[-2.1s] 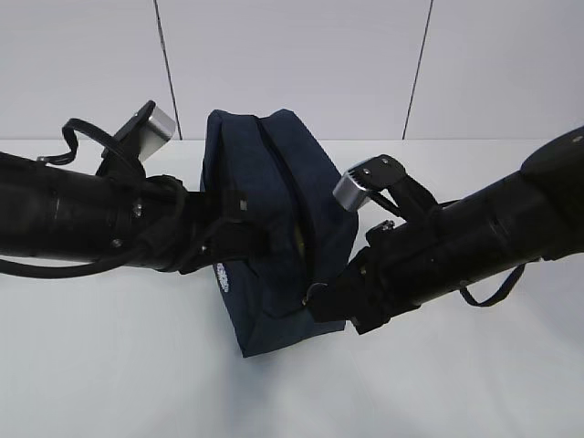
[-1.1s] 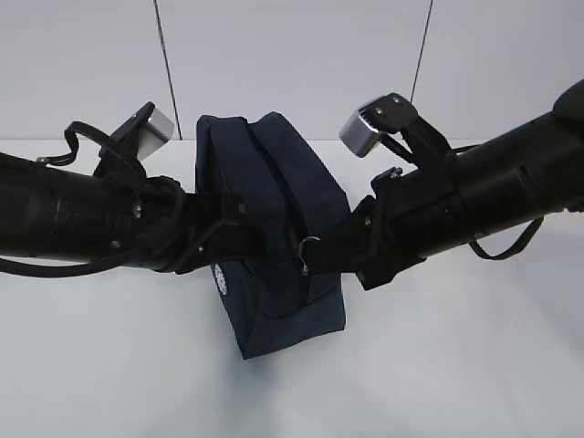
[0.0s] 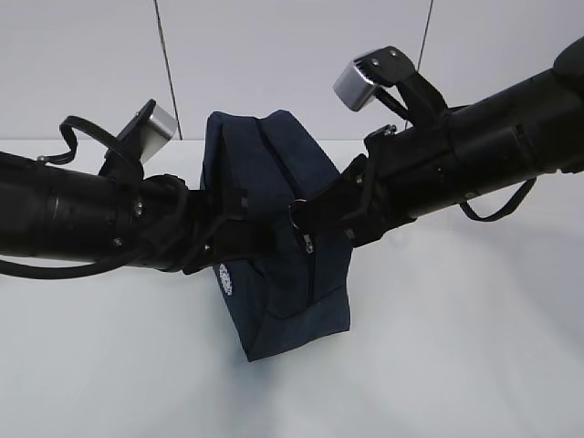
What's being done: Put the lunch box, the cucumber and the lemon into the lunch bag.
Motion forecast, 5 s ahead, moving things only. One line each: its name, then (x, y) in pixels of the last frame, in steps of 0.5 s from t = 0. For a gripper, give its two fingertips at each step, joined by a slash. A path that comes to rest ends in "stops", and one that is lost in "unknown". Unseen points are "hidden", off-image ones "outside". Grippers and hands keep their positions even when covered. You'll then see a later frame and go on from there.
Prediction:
navy blue lunch bag: (276, 234) (276, 235) (275, 235) (275, 235) (275, 232) (273, 233) (271, 234) (269, 234) (269, 239) (270, 249) (270, 264)
robot's left gripper: (273, 241)/(273, 241) (272, 248)/(292, 239) (264, 278)/(285, 275) (272, 272)/(274, 272) (273, 271)/(273, 271) (266, 273)/(284, 271) (254, 270)/(269, 269) (258, 271)/(258, 271) (259, 275)/(259, 275) (254, 315)/(254, 315) (272, 345)/(272, 345)
robot's right gripper: (297, 225)/(297, 225) (297, 225)/(297, 225) (299, 224)/(299, 223) (300, 221)/(300, 221) (297, 211)/(297, 211) (295, 209)/(295, 209) (289, 211)/(290, 210) (289, 210)/(290, 209) (289, 179)/(290, 179) (282, 147)/(282, 147) (258, 123)/(258, 123)

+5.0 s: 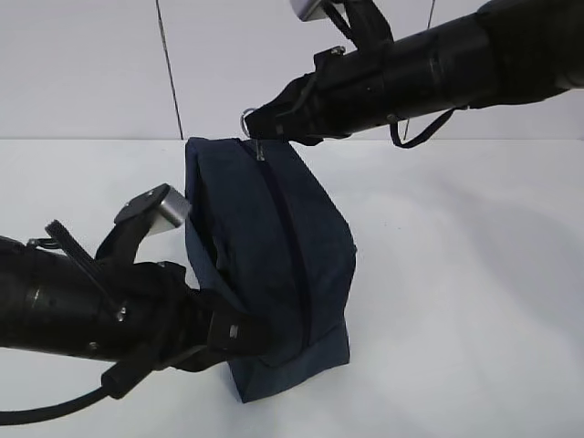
navy blue lunch bag: (270, 264) (268, 273) (263, 271) (246, 261) (240, 250) (252, 245) (255, 245) stops
robot's left gripper: (268, 341)/(268, 341) (265, 377)/(265, 377) (239, 366)/(239, 366) (174, 315)/(174, 315) (95, 286)/(95, 286) (133, 248)/(135, 248) (123, 201)/(142, 218) (204, 204)/(221, 231) (214, 217)/(234, 252) (219, 241)/(238, 276) (224, 251)/(225, 253)
robot's right gripper: (260, 124)/(260, 124) (242, 110)/(243, 110) (258, 127)/(259, 127) (290, 136)/(290, 136) (331, 126)/(331, 126) (334, 132)/(334, 131) (334, 130)/(334, 130) (333, 131)/(334, 130) (333, 131)/(334, 131) (330, 131)/(330, 130) (335, 137)/(336, 137)

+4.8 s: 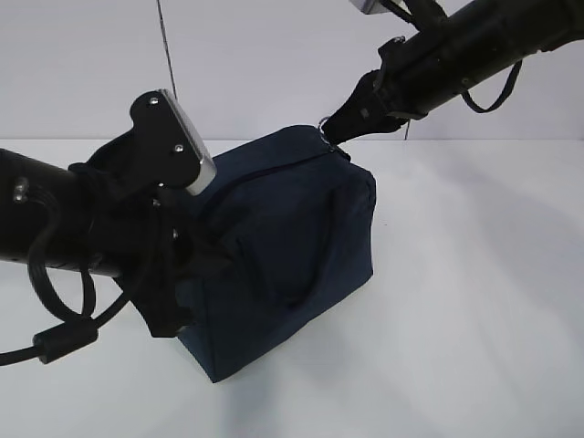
navy blue lunch bag: (259, 245) (258, 243) (260, 239) (257, 238) (252, 235) (245, 230) (240, 227) (237, 224) (234, 222) (231, 220) (228, 218)
robot's left gripper: (222, 245)/(231, 262) (217, 244)/(217, 245) (205, 236)/(205, 237) (198, 238)/(198, 238) (176, 230)/(176, 230) (155, 222)/(155, 223) (143, 219)/(143, 219) (140, 218)/(141, 218) (141, 218)/(142, 218) (141, 218)/(142, 218) (138, 216)/(146, 226)
robot's right gripper: (332, 134)/(333, 134) (336, 138)/(336, 137) (336, 138)/(337, 138) (336, 138)/(337, 138) (336, 137)/(337, 137) (348, 136)/(348, 135) (346, 130)/(347, 130) (320, 110)/(320, 110) (307, 90)/(308, 91) (313, 124)/(313, 124) (306, 101)/(306, 101)

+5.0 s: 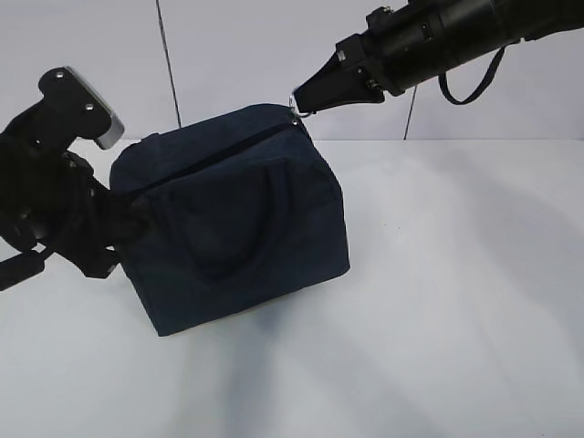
navy blue lunch bag: (228, 218) (228, 218) (227, 218) (228, 217) (229, 217) (231, 216) (235, 213) (236, 212) (238, 213) (244, 210) (246, 209)
robot's left gripper: (138, 216)/(146, 226) (103, 148)/(133, 181) (176, 127)/(201, 163) (218, 146)/(234, 176) (231, 164)/(232, 165) (233, 163)/(233, 164) (233, 165)/(233, 165) (233, 166)/(233, 166) (237, 176)/(237, 176) (239, 173)/(239, 173) (241, 171)/(241, 172)
robot's right gripper: (306, 101)/(306, 101) (306, 102)/(306, 102) (304, 101)/(305, 101) (304, 101)/(304, 101) (305, 103)/(305, 103) (321, 90)/(322, 90) (326, 101)/(327, 100) (318, 97)/(318, 97) (318, 103)/(319, 103) (336, 92)/(336, 92) (348, 95)/(349, 95)

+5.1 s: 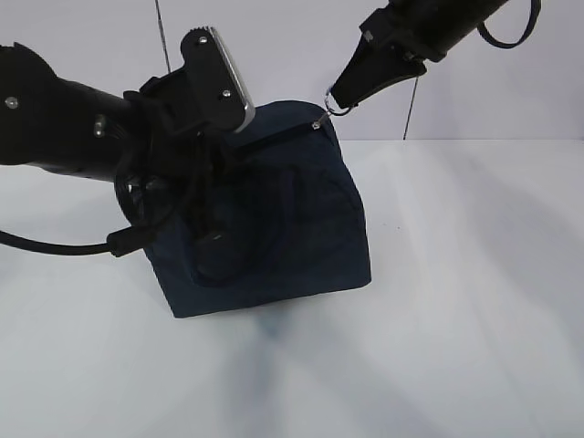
navy blue lunch bag: (246, 209) (246, 209) (243, 205) (230, 204) (217, 203) stops
robot's left gripper: (241, 171)/(241, 172) (241, 171)/(241, 171) (233, 163)/(233, 164) (229, 161)/(229, 161) (214, 154)/(214, 155) stops
robot's right gripper: (348, 95)/(349, 95) (355, 100)/(356, 100) (337, 88)/(338, 88) (310, 100)/(311, 100) (311, 125)/(312, 126) (320, 115)/(320, 116) (325, 116)/(326, 117) (339, 123)/(340, 123) (358, 145)/(358, 145) (357, 169)/(357, 169) (351, 184)/(352, 184)

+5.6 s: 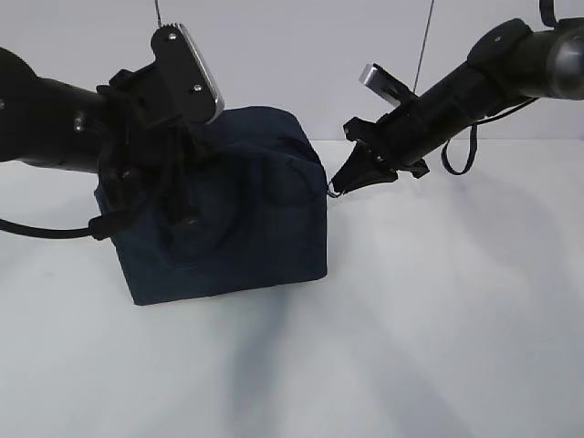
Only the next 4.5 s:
robot's left gripper: (214, 153)/(214, 154) (215, 155)/(215, 156) (214, 160)/(221, 169) (201, 116)/(226, 131) (85, 87)/(109, 96) outside outside outside stops
robot's right gripper: (345, 186)/(345, 186) (337, 182)/(340, 183) (326, 163)/(342, 171) (336, 98)/(354, 106) (411, 32)/(434, 31) (527, 56)/(558, 46) outside outside outside outside

